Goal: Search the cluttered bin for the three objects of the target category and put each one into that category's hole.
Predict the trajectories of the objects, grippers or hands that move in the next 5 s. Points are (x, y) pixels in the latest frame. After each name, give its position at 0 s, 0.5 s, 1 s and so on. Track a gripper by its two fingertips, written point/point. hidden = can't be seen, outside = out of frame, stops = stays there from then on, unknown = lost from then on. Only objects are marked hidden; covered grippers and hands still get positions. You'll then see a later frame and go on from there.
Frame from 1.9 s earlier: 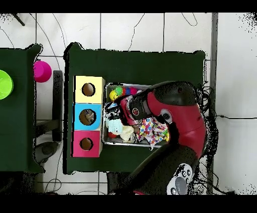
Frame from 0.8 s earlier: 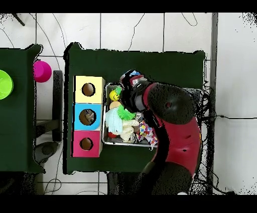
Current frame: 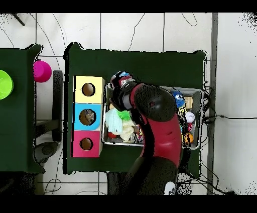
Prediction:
crumpled blue and white wrapper: (121, 78) (117, 80) (105, 82) (98, 82) (100, 92) (98, 106) (96, 114) (90, 115) (80, 120) (73, 124) (75, 122)
gripper: (119, 84)/(119, 87) (115, 87)/(116, 90) (99, 88)/(100, 91) (92, 86)/(93, 89) (95, 97)/(96, 100) (94, 112)/(94, 115) (92, 119)/(92, 122) (88, 119)/(88, 122) (73, 124)/(73, 127) (68, 126)/(68, 129) (70, 126)/(71, 128)

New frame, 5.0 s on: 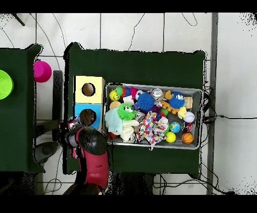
crumpled blue and white wrapper: (75, 122) (90, 118) (97, 116) (94, 117) (91, 118) (91, 118) (91, 118) (88, 117) stops
gripper: (70, 126)/(71, 128) (85, 125)/(86, 127) (93, 122)/(93, 125) (88, 123)/(88, 125) (86, 123)/(86, 125) (86, 123)/(86, 125) (85, 122)/(85, 124) (83, 119)/(84, 121) (83, 118)/(84, 121) (83, 118)/(84, 121) (84, 115)/(86, 122)

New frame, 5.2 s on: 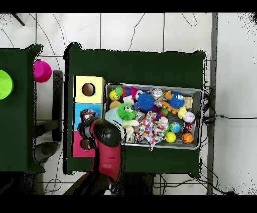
gripper: (84, 115)/(86, 123) (84, 124)/(88, 131) (88, 126)/(94, 133) (110, 116)/(115, 124) (130, 107)/(135, 115) (132, 97)/(138, 106) (129, 83)/(136, 92) (118, 74)/(127, 80) (99, 71)/(108, 77) (93, 79)/(103, 84) (97, 88)/(106, 93)

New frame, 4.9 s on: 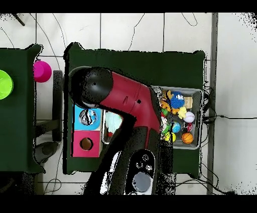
gripper: (96, 86)/(105, 91) (104, 92)/(104, 92) (104, 92)/(104, 92) (100, 92)/(100, 92) (103, 90)/(103, 90) (106, 91)/(106, 91) (105, 92)/(105, 92) (104, 92)/(104, 92) (102, 98)/(102, 98) (99, 101)/(99, 101) (98, 104)/(98, 104)

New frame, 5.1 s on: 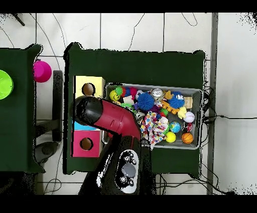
gripper: (98, 105)/(98, 105) (96, 108)/(96, 108) (95, 113)/(95, 113) (94, 116)/(94, 116) (94, 117)/(94, 117) (94, 116)/(94, 116) (93, 115)/(93, 115) (93, 114)/(93, 114) (93, 113)/(93, 113) (92, 112)/(92, 112) (91, 111)/(91, 111)

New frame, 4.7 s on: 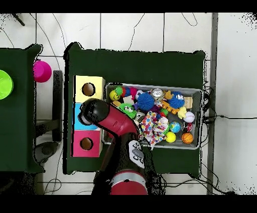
gripper: (92, 111)/(92, 111) (91, 111)/(91, 111) (91, 112)/(91, 112) (90, 112)/(90, 112) (91, 113)/(91, 113) (90, 113)/(90, 113) (89, 120)/(89, 120) (94, 120)/(94, 120) (101, 116)/(101, 116) (96, 124)/(96, 124) (89, 136)/(89, 136)

